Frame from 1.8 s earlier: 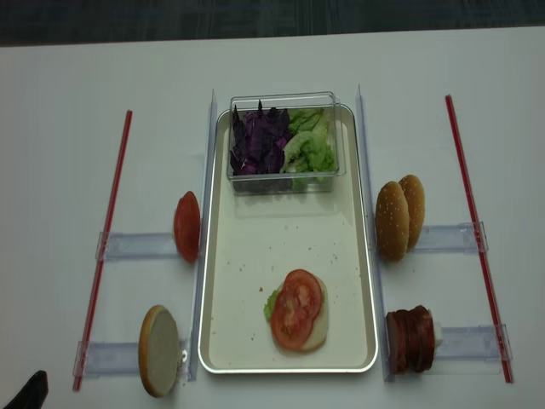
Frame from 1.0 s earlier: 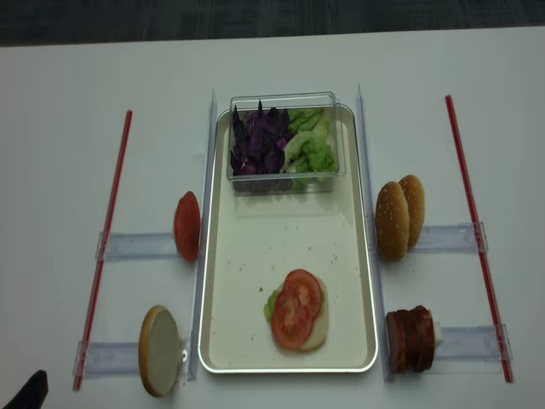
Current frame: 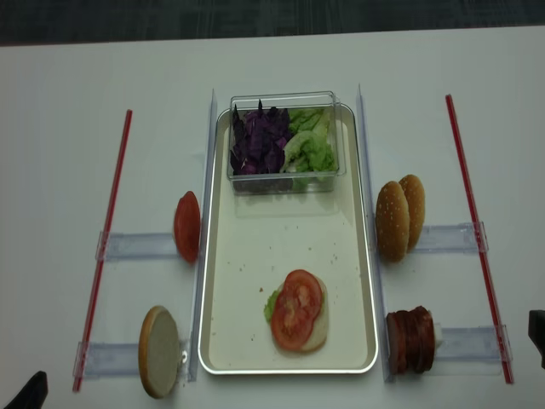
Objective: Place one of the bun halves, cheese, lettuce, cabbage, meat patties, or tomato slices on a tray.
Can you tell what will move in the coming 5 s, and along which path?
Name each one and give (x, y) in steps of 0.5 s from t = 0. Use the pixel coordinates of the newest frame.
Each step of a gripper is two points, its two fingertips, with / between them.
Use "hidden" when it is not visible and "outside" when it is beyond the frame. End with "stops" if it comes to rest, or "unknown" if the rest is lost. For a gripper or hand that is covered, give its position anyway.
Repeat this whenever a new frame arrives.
robot's right gripper: outside outside outside (514, 268)/outside (487, 292)/outside (414, 308)/(481, 309) (379, 331)/(432, 329) (370, 327)/(420, 326) (371, 328)/(414, 327) (371, 326)/(410, 325) (371, 325)/(406, 324)

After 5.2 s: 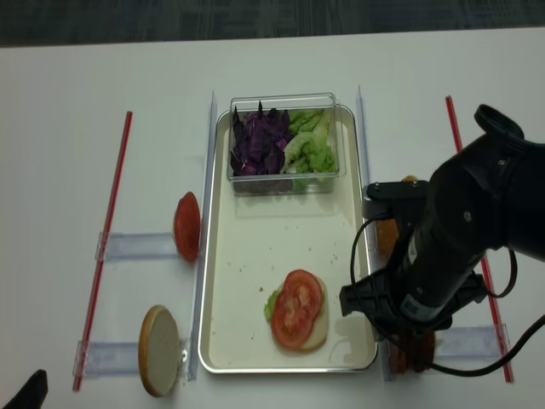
round meat patty slice: (393, 343) (393, 343) (393, 343) (393, 343) (393, 343) (393, 342) (393, 342) (394, 338) (395, 330) (387, 319) (364, 314)
robot's right gripper: (372, 328)/(407, 326) (371, 328)/(405, 326) (371, 329)/(404, 328) (377, 331)/(401, 329) (386, 330)/(397, 329) (387, 329)/(397, 329) (388, 330)/(397, 329) (389, 327)/(398, 326) (390, 322)/(399, 321) (383, 301)/(392, 299) (336, 293)/(345, 291)

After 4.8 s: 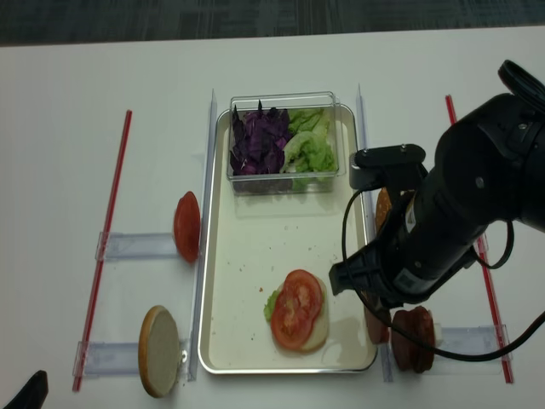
round meat patty slice: (376, 315) (344, 312) (318, 312) (316, 311) (320, 307) (304, 305) (295, 313) (294, 313) (293, 312) (294, 312) (298, 309)
robot's right gripper: (359, 297)/(369, 296) (308, 283)/(316, 281) (292, 290)/(300, 288) (291, 288)/(299, 285) (297, 286)/(304, 283) (280, 285)/(287, 283) (271, 292)/(277, 290) (270, 294)/(277, 292) (272, 289)/(278, 287) (271, 289)/(283, 285) (272, 280)/(291, 273)

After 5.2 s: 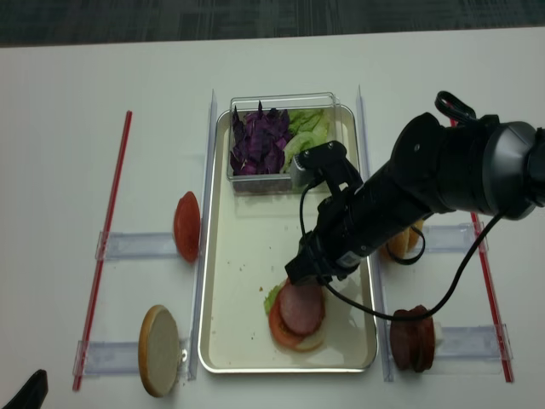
robot's right gripper: (277, 268)/(297, 260) (281, 235)/(301, 225) (305, 195)/(336, 180) (377, 145)/(419, 133) (437, 137)/(488, 130) (476, 144)/(536, 134) (522, 203)/outside outside outside outside outside

